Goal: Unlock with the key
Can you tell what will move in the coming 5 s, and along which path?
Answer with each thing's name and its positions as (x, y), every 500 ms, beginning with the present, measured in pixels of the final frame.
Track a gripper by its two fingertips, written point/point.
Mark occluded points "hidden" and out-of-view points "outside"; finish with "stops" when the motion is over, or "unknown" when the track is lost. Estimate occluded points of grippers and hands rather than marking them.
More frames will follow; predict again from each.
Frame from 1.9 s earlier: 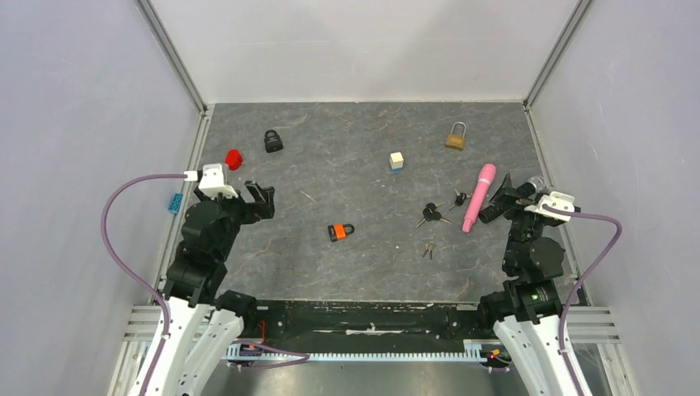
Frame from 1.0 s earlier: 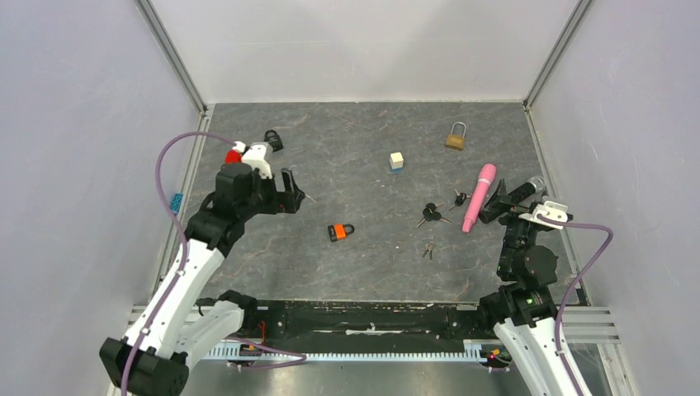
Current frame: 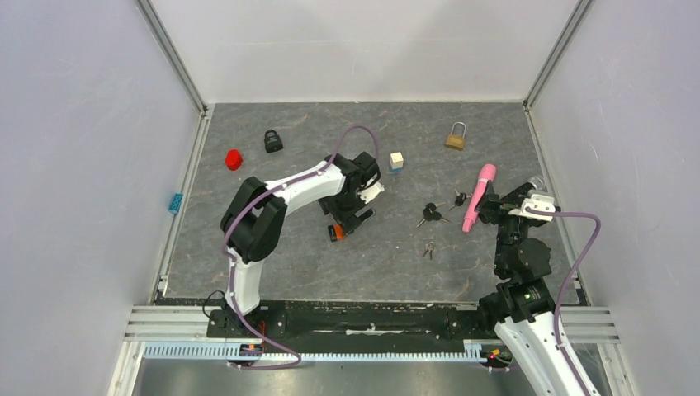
orange and black padlock: (340, 232) (339, 230) (328, 224) (316, 211) (319, 210) hidden (306, 182) hidden hidden (305, 211) (304, 220)
robot's left gripper: (328, 215)/(344, 235) (332, 220)/(344, 238) (332, 228)/(342, 235) (313, 213)/(324, 211) (317, 213)/(328, 208) (309, 189)/(322, 193) (300, 177)/(303, 185) (299, 180)/(302, 188) (299, 194)/(307, 202) (298, 208)/(309, 213) (298, 220)/(309, 223)
robot's right gripper: (489, 180)/(528, 186) (486, 180)/(525, 186) (487, 180)/(526, 186) (487, 180)/(526, 186) (486, 181)/(526, 187) (486, 181)/(525, 187) (482, 181)/(521, 186) (449, 178)/(485, 172) (436, 190)/(469, 181) (438, 192)/(470, 189) (451, 190)/(471, 191)

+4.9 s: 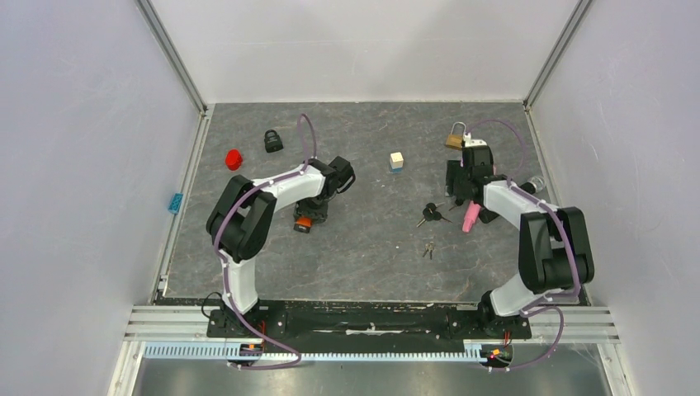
small set of black-headed keys: (458, 200) (456, 200) (445, 198) (404, 195) (382, 202) (381, 204) (380, 204) (373, 208) (372, 214) stops
robot's left gripper: (298, 220)/(310, 223) (296, 222)/(312, 224) (291, 208)/(312, 207) (307, 195)/(326, 190) (350, 197)/(365, 193) (373, 198)/(379, 196) (377, 194)/(377, 194) (364, 193)/(364, 193) (368, 200)/(368, 200) stops
robot's right gripper: (451, 190)/(472, 191) (453, 195)/(462, 195) (449, 187)/(454, 187) (406, 191)/(410, 189) (376, 204)/(380, 201) (380, 201)/(384, 199) (381, 205)/(388, 201) (382, 205)/(395, 190) (378, 212)/(380, 197) (379, 214)/(379, 208) (380, 215)/(379, 210)

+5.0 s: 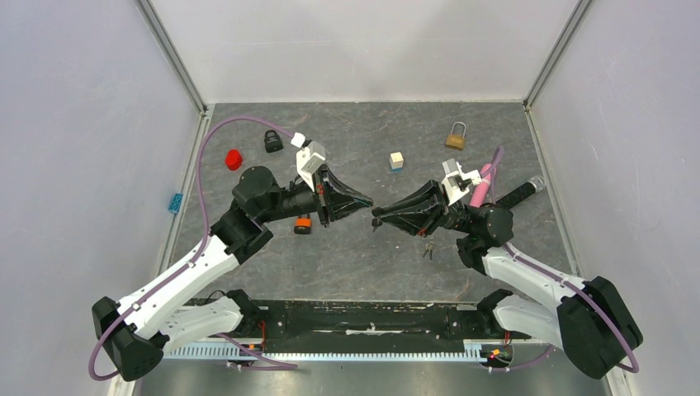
small set of black-headed keys: (376, 217) (376, 217) (378, 216) (378, 215) (378, 211) (380, 212) (385, 221) (386, 223) (386, 224) (387, 225) (377, 232)
robot's left gripper: (373, 200)/(373, 200) (374, 202)/(374, 202) (374, 201)/(374, 201) (354, 191)/(364, 203) (288, 195)/(319, 195) (285, 224)/(314, 223) (293, 227)/(315, 224) (297, 227)/(314, 223) (300, 228)/(319, 222) (298, 226)/(316, 219) (300, 223)/(310, 219)
robot's right gripper: (380, 215)/(379, 210) (380, 214)/(380, 210) (379, 212)/(379, 211) (378, 209)/(378, 209) (379, 207)/(379, 207) (382, 209)/(382, 209) (387, 220)/(388, 220) (389, 222)/(389, 221) stops

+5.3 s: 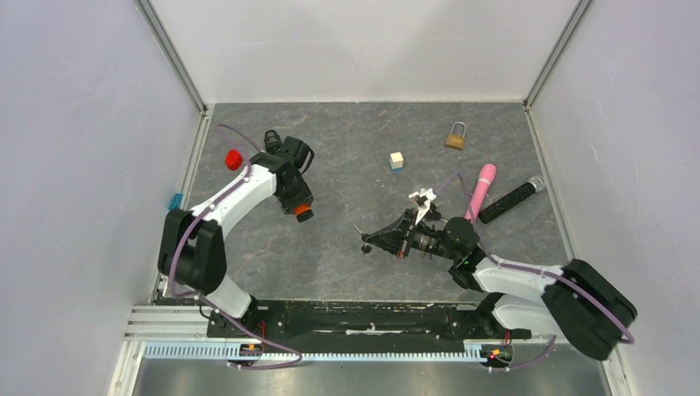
orange and black padlock: (301, 209) (308, 205) (317, 210) (320, 209) (323, 210) (327, 209) (331, 212) (332, 213) (333, 208) stops
small set of black-headed keys: (364, 241) (343, 235) (337, 234) (337, 233) (337, 233) (341, 233) (345, 235) (349, 235) (349, 230) (346, 225) (345, 221)
robot's left gripper: (296, 211)/(307, 206) (303, 207)/(314, 200) (311, 211)/(323, 203) (315, 210)/(326, 202) (317, 211)/(328, 203) (321, 210)/(333, 202) (325, 215)/(336, 207) (326, 215)/(337, 206) (327, 212)/(337, 202) (321, 206)/(332, 197) (320, 205)/(331, 196)
robot's right gripper: (367, 237)/(367, 237) (343, 234)/(343, 234) (337, 231)/(337, 231) (337, 231)/(337, 231) (337, 230)/(337, 230) (341, 229)/(341, 229) (346, 232)/(346, 232) (349, 230)/(349, 230) (349, 227)/(349, 227) (346, 219)/(346, 219) (345, 216)/(345, 216)

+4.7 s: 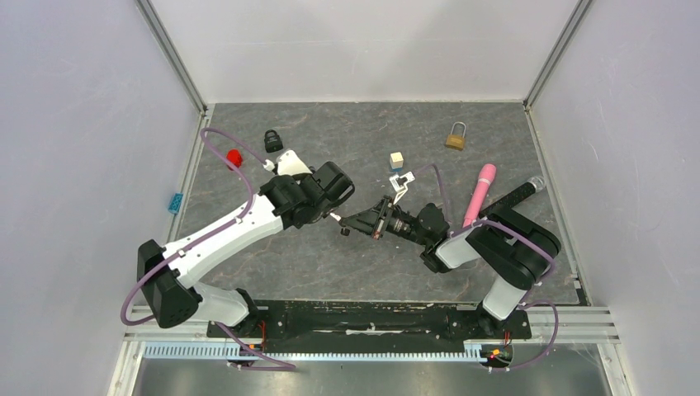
orange and black padlock: hidden (332, 205) (330, 203) (321, 202) (320, 226) (321, 229) (322, 229) (321, 230) (321, 231) (324, 220) (320, 206)
small set of black-headed keys: (342, 224) (347, 219) (350, 219) (352, 221) (363, 226) (365, 228) stops
robot's left gripper: (319, 206)/(330, 198) (325, 206)/(335, 197) (327, 209)/(336, 200) (318, 207)/(326, 197) (317, 229)/(327, 222) (318, 233)/(328, 226) (313, 236)/(329, 225) (313, 240)/(330, 232) (311, 236)/(328, 229) (317, 232)/(325, 229) (310, 203)/(322, 203)
robot's right gripper: (344, 218)/(344, 218) (346, 213)/(346, 213) (349, 212)/(349, 212) (355, 216)/(355, 216) (365, 221)/(365, 221) (367, 223)/(368, 223) (368, 223)/(368, 223) (367, 223)/(367, 223) (367, 224)/(367, 224) stops

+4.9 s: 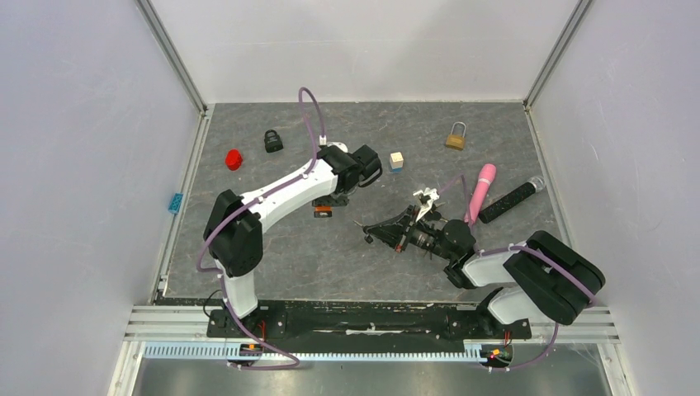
orange and black padlock: (324, 207) (311, 201) (310, 197) (314, 193) (320, 195) (320, 196) (322, 196) (323, 197) (326, 198) (334, 204) (341, 207)
small set of black-headed keys: (366, 231) (365, 232) (350, 224) (339, 215) (341, 215) (342, 218) (342, 220) (342, 219) (344, 220) (347, 223) (352, 224)
robot's left gripper: (315, 203)/(327, 203) (306, 197)/(318, 197) (308, 199)/(320, 195) (309, 191)/(320, 184) (317, 199)/(326, 190) (317, 198)/(326, 189) (318, 199)/(327, 190) (319, 200)/(328, 191) (322, 201)/(331, 192) (332, 209)/(340, 200) (335, 210)/(344, 201)
robot's right gripper: (368, 227)/(368, 227) (371, 232)/(371, 232) (356, 220)/(356, 220) (339, 209)/(339, 209) (344, 210)/(344, 210) (342, 214)/(342, 214) (343, 215)/(343, 215) (343, 214)/(343, 214) (346, 214)/(346, 214) (350, 218)/(350, 218) (353, 218)/(353, 218)

